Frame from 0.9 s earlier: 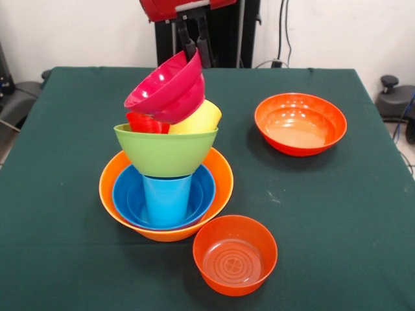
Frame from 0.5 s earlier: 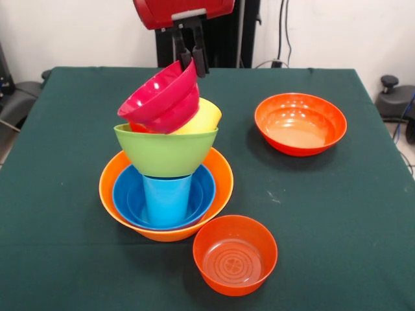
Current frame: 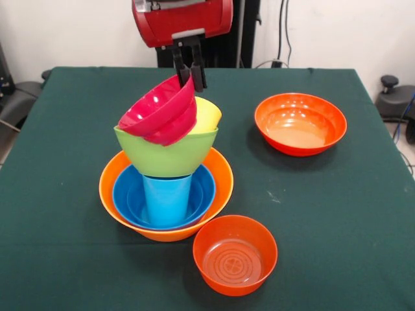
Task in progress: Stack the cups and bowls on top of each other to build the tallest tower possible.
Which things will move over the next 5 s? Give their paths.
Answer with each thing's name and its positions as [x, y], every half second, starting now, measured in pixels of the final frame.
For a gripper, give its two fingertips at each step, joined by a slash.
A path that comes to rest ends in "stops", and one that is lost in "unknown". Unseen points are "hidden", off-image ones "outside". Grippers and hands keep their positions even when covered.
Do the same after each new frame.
pink bowl: [160, 111] [164, 116] [155, 98] [150, 91] [150, 92] [154, 98] [158, 107] [156, 109] stops
gripper: [196, 90]/[196, 90] [198, 95]/[198, 95] [189, 78]/[189, 78] [184, 72]/[184, 72] [185, 74]/[185, 74] [187, 81]/[187, 81] [192, 93]/[192, 93] [191, 94]/[191, 94] [202, 91]/[174, 97] [200, 91]/[171, 97] [198, 86]/[168, 93]

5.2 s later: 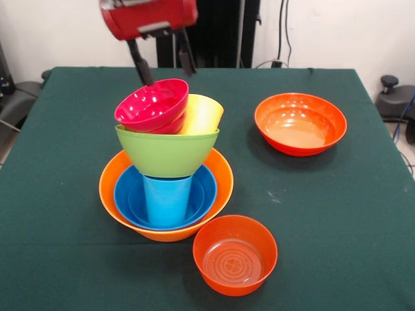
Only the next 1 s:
gripper: [188, 78]/[157, 85] [141, 47]/[109, 56] [94, 31]/[58, 41]

